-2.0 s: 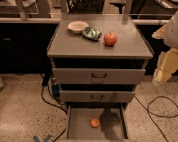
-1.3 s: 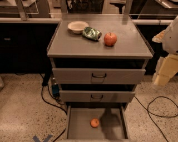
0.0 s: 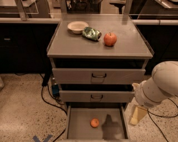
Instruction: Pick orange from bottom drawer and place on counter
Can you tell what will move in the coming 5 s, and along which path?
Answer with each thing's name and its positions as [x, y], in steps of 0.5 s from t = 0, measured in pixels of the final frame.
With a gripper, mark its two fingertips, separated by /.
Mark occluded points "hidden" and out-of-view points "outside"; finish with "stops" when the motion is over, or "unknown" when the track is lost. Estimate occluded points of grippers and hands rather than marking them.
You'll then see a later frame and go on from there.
robot gripper with yellow fingers: [132, 124]/[133, 85] [131, 126]/[131, 87] [125, 132]/[125, 95] [120, 136]/[119, 102] [117, 138]/[117, 105] [113, 138]/[113, 107] [107, 136]/[106, 108] [105, 137]/[104, 110] [104, 137]/[103, 111] [100, 136]/[98, 111] [98, 135]/[96, 111]

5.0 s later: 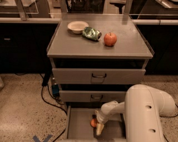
orange: [95, 123] [95, 123] [95, 123] [95, 123] [95, 123] [95, 122] [95, 122] [95, 122] [97, 122] [98, 121] [101, 120]
robot gripper with yellow fingers: [98, 135]/[96, 111] [96, 135]/[95, 113] [96, 135]/[94, 113] [94, 134]/[92, 114] [93, 131]/[91, 116] [92, 129]/[90, 118] [92, 128]/[90, 119] [93, 128]/[91, 118] [94, 128]/[92, 118] [96, 128]/[94, 117] [98, 126]/[96, 114]

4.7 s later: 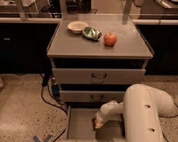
orange: [99, 121] [102, 119] [106, 117] [107, 111] [108, 106] [109, 100] [109, 95] [108, 87] [108, 74] [108, 61] [116, 46]
robot gripper with yellow fingers: [97, 128]/[94, 116] [99, 126]/[97, 113] [102, 124]/[101, 110] [103, 119]/[102, 105] [105, 114]/[102, 99] [105, 109]/[103, 94] [105, 104]/[102, 89] [104, 97]/[101, 81] [104, 85]/[99, 69] [104, 72]/[100, 56] [112, 57]/[109, 42]

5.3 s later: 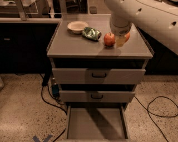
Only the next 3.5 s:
orange: [122, 36] [123, 36] [123, 35] [124, 35] [128, 40] stops
robot gripper with yellow fingers: [118, 47]/[116, 32] [118, 47]/[117, 32] [119, 45]/[117, 32] [121, 45]/[119, 32] [125, 49]/[122, 37] stops

